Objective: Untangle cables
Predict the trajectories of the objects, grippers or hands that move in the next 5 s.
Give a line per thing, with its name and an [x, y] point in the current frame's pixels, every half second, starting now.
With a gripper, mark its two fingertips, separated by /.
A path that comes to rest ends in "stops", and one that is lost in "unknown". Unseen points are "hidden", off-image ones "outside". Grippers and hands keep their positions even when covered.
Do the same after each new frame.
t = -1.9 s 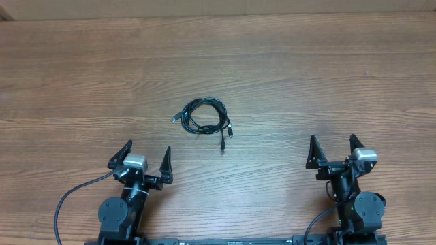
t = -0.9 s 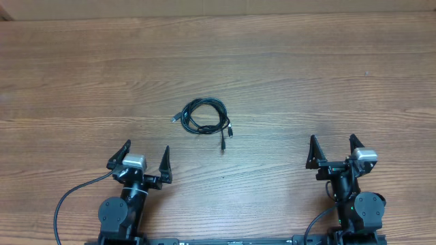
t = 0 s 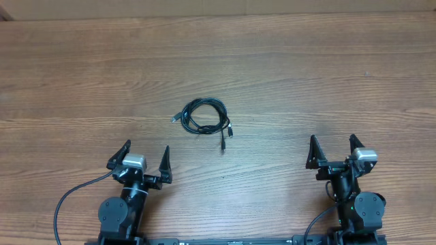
robot's left gripper: [131, 142]/[166, 146] [131, 142]/[167, 146] [131, 142]/[166, 146] [125, 139]/[162, 142] [130, 139]/[166, 144] [124, 138]/[162, 144] [120, 120]/[163, 133] [151, 102]/[185, 116] [164, 110]/[193, 118] [169, 125]/[196, 129] [184, 134]/[184, 134]

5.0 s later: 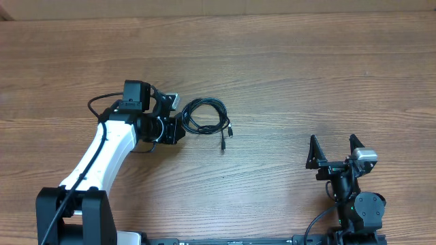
robot's left gripper: [184, 134]/[184, 134] [184, 134]/[184, 134] [189, 134]/[189, 134] [180, 127]/[182, 127] [175, 128]/[188, 125] [174, 129]/[190, 124] [174, 131]/[195, 124] stops

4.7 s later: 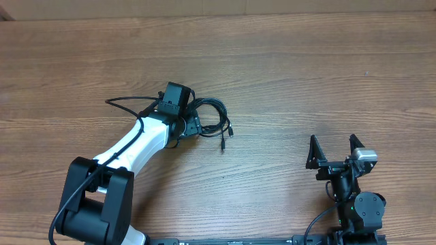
robot's left gripper: [174, 131]/[195, 124] [174, 131]/[195, 124] [174, 131]/[195, 124] [174, 130]/[195, 124] [176, 123]/[195, 117] [175, 116]/[190, 111] [173, 114]/[186, 111] [172, 118]/[185, 115] stops

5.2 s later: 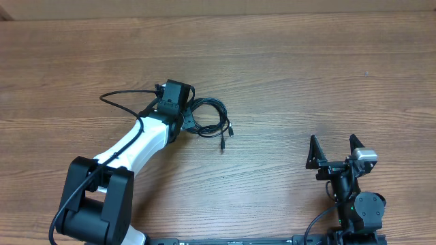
robot's left gripper: [171, 119]/[185, 115] [171, 121]/[184, 117] [171, 122]/[184, 118] [171, 122]/[184, 119] [171, 122]/[184, 118] [171, 122]/[184, 118] [175, 121]/[180, 119] [177, 117]/[192, 114] [179, 119]/[195, 115] [185, 114]/[197, 110] [193, 120]/[204, 119]
robot's right gripper: [315, 137]/[350, 136] [315, 137]/[350, 136] [315, 137]/[350, 136] [305, 141]/[333, 140] [319, 124]/[350, 126] [283, 108]/[309, 120] [251, 121]/[267, 128] [240, 118]/[259, 124] [241, 122]/[263, 130] stops

